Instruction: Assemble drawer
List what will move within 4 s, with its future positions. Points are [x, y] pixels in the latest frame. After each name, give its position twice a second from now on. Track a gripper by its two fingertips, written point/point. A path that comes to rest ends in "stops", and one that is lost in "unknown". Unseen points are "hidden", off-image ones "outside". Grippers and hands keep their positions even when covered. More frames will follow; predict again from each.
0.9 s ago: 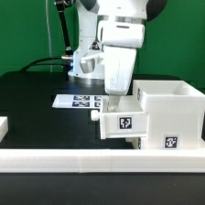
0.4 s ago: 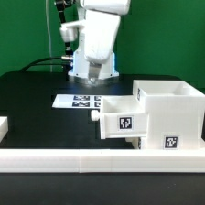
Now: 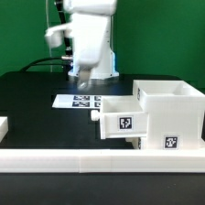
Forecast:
white drawer with knob: [123, 117] [123, 117] [123, 117] [125, 116] [129, 115] [136, 115] [138, 115] [152, 114] [159, 113]
gripper: [87, 83]/[87, 75] [64, 116]/[65, 102] [79, 125]/[81, 109] [96, 127]/[95, 111] [99, 128]/[99, 112] [107, 128]/[106, 112] [108, 129]/[106, 113] [122, 130]/[116, 115] [129, 130]/[123, 115]

